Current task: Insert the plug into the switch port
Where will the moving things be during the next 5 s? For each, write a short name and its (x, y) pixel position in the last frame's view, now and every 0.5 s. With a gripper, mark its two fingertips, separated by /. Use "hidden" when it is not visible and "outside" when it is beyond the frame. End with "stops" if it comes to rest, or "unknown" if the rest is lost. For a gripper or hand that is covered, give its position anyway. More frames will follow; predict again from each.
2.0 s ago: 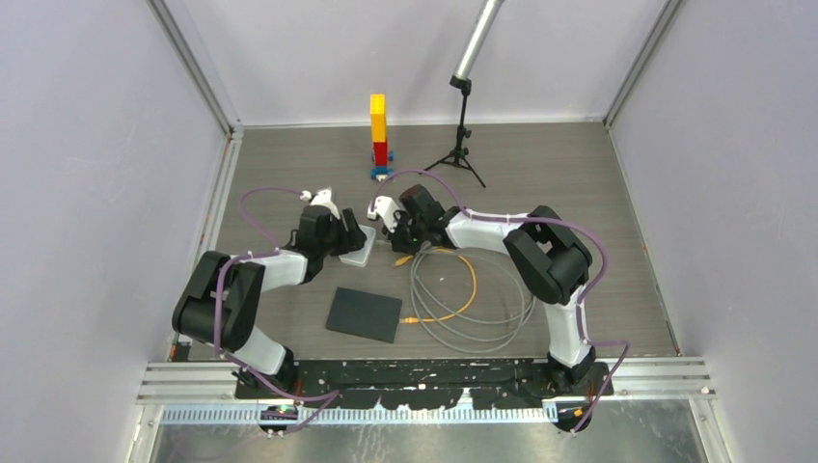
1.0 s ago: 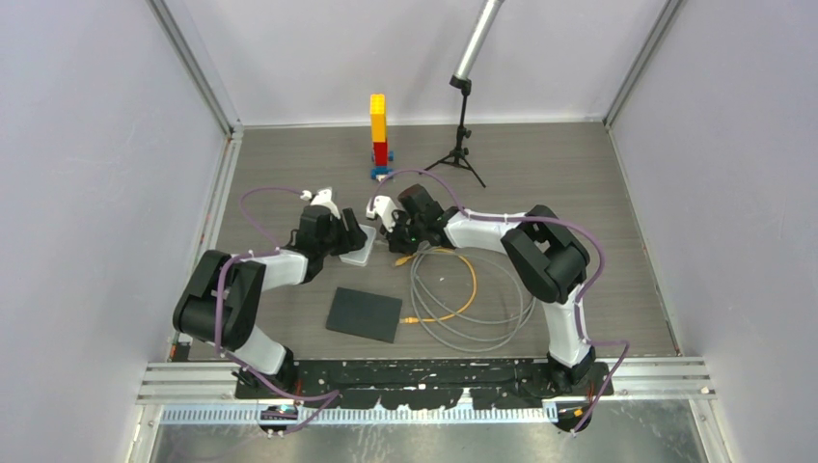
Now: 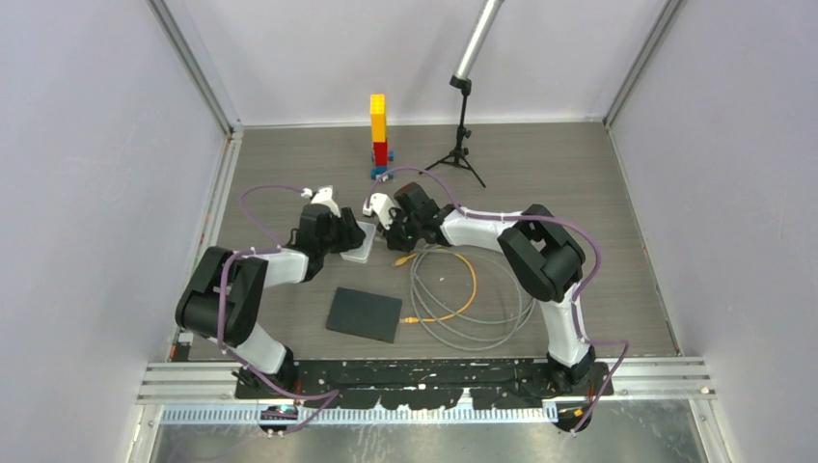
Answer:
small white network switch: (359, 242) (359, 241) (359, 239) (361, 239) (364, 239) (367, 239) (369, 239) (369, 238) (366, 248) (366, 254) (368, 256)
robot's left gripper: (348, 237)/(365, 234) (349, 234)/(364, 232) (350, 233)/(365, 231) (351, 232)/(366, 230) (355, 232)/(369, 230) (362, 234)/(376, 234) (362, 234)/(376, 234) (361, 235)/(375, 234) (354, 246)/(371, 246) (355, 246)/(375, 246) (358, 245)/(379, 245)
robot's right gripper: (389, 247)/(389, 247) (389, 246)/(389, 246) (389, 245)/(389, 245) (389, 245)/(389, 245) (392, 245)/(392, 245) (400, 249)/(400, 249) (401, 243)/(401, 243) (398, 240)/(398, 240) (395, 248)/(395, 248) (396, 258)/(396, 258) (399, 261)/(399, 261)

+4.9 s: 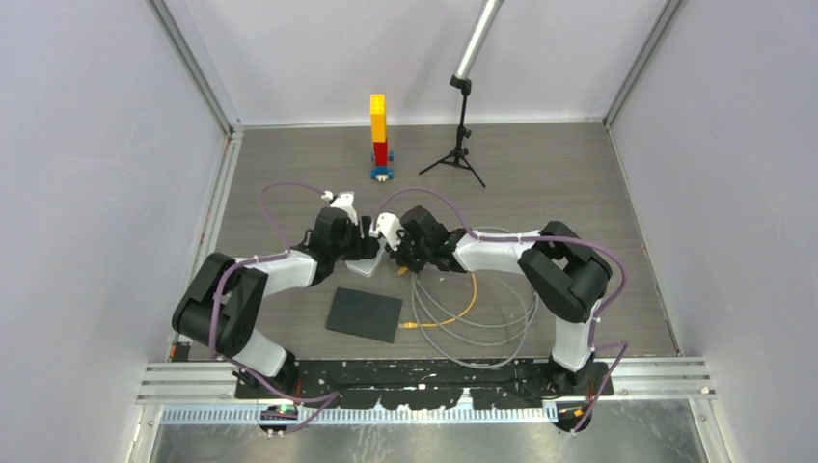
small white network switch: (368, 256) (369, 255) (368, 255) (368, 254) (368, 253) (368, 253) (364, 252) (358, 251) stops
robot's left gripper: (357, 245)/(378, 245) (357, 244)/(377, 243) (352, 244)/(372, 242) (341, 247)/(361, 242) (335, 248)/(359, 242) (344, 244)/(369, 240) (343, 245)/(368, 242) (335, 245)/(360, 240) stops

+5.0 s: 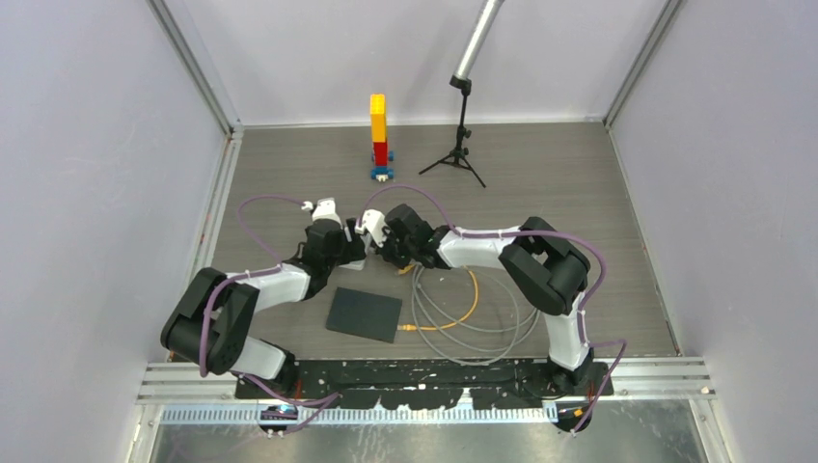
small white network switch: (353, 249) (351, 248) (353, 246) (354, 244) (353, 244) (354, 243) (355, 242) (355, 241) (361, 243) (371, 250) (385, 257)
robot's left gripper: (336, 247)/(362, 242) (337, 246)/(362, 242) (339, 243)/(358, 239) (340, 240)/(355, 237) (340, 242)/(359, 239) (341, 240)/(354, 237) (343, 236)/(354, 234) (343, 236)/(355, 233) (348, 237)/(360, 235) (359, 246)/(371, 245) (371, 250)/(383, 250)
robot's right gripper: (386, 257)/(386, 257) (382, 260)/(382, 260) (383, 260)/(383, 260) (384, 258)/(384, 258) (386, 258)/(386, 258) (383, 257)/(383, 257) (383, 255)/(383, 255) (383, 255)/(383, 255) (387, 255)/(387, 255) (399, 265)/(399, 265) (412, 267)/(412, 267)

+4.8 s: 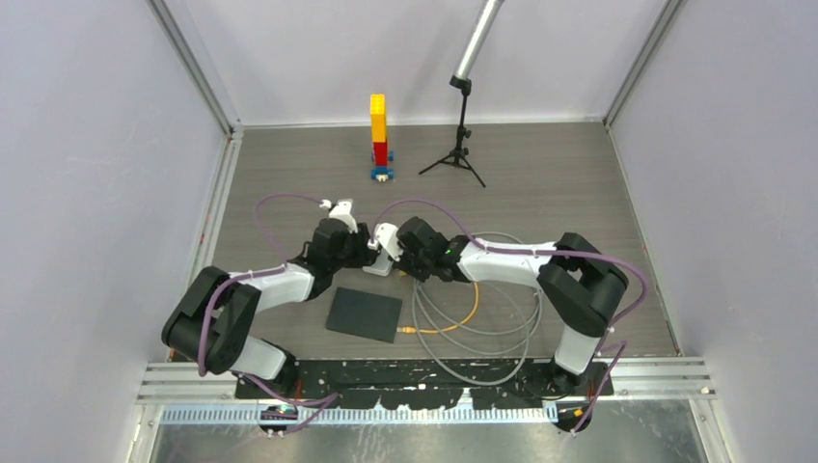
small white network switch: (380, 256) (398, 261) (406, 265) (410, 269) stops
coiled grey network cable: (477, 308) (479, 317) (480, 322) stops
robot's left gripper: (368, 250)/(380, 250) (387, 251)/(399, 252) (403, 259)/(414, 261) stops
robot's right gripper: (408, 268)/(408, 268) (427, 271)/(427, 271) (440, 283)/(440, 283) stops

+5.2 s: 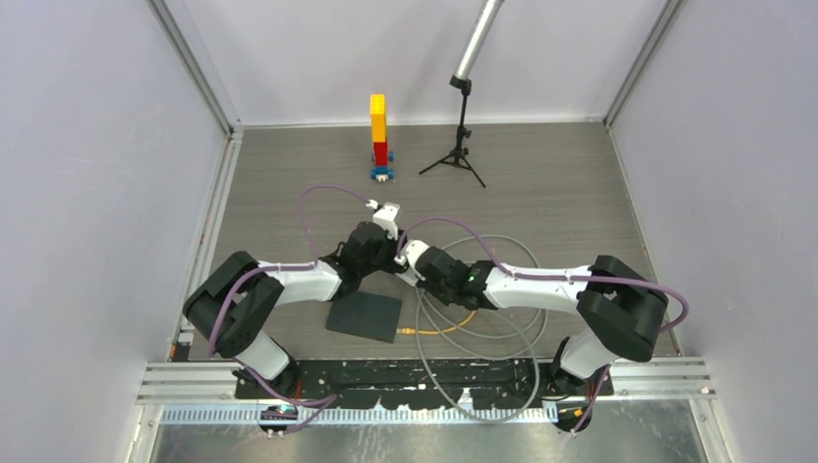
small white network switch: (413, 267) (414, 266) (414, 265) (414, 265) (414, 265) (415, 265) (420, 269) (420, 270) (388, 247) (366, 233) (375, 223)
coiled grey network cable: (481, 325) (481, 325) (481, 325) (481, 324) (481, 323) (481, 322) (481, 325) (482, 326) (479, 316) (476, 309) (472, 307)
robot's left gripper: (408, 255)/(417, 258) (407, 255)/(416, 257) (407, 254)/(416, 257) (408, 255)/(417, 257) (408, 255)/(416, 258) (406, 254)/(415, 257) (410, 260)/(419, 263) (414, 264)/(426, 270) (386, 245)/(405, 251) (350, 249)/(376, 254) (338, 257)/(365, 260)
robot's right gripper: (440, 285)/(440, 285) (441, 282)/(441, 282) (439, 284)/(439, 284) (439, 283)/(439, 283) (439, 281)/(439, 281) (438, 281)/(438, 281) (444, 287)/(444, 287) (450, 289)/(450, 288) (425, 259)/(425, 259) (395, 251)/(395, 251) (402, 238)/(402, 238)

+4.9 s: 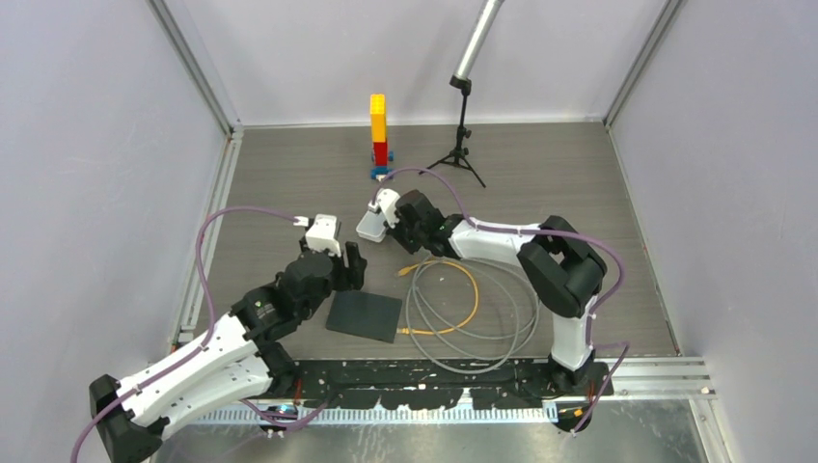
robot's left gripper: (338, 256)/(365, 259) (333, 264)/(360, 268) (334, 272)/(362, 274) (328, 285)/(357, 285) (334, 287)/(362, 288) (338, 288)/(366, 290) (338, 287)/(365, 288) (338, 287)/(365, 288) (337, 290)/(364, 291) (321, 301)/(348, 296) (337, 321)/(347, 318)
robot's right gripper: (400, 239)/(400, 239) (403, 242)/(415, 227) (404, 241)/(420, 223) (423, 292)/(443, 276) (443, 303)/(464, 293) (435, 314)/(446, 306) (435, 312)/(437, 311) (445, 297)/(446, 296) (452, 308)/(453, 307) (419, 325)/(419, 324) (401, 297)/(402, 296)

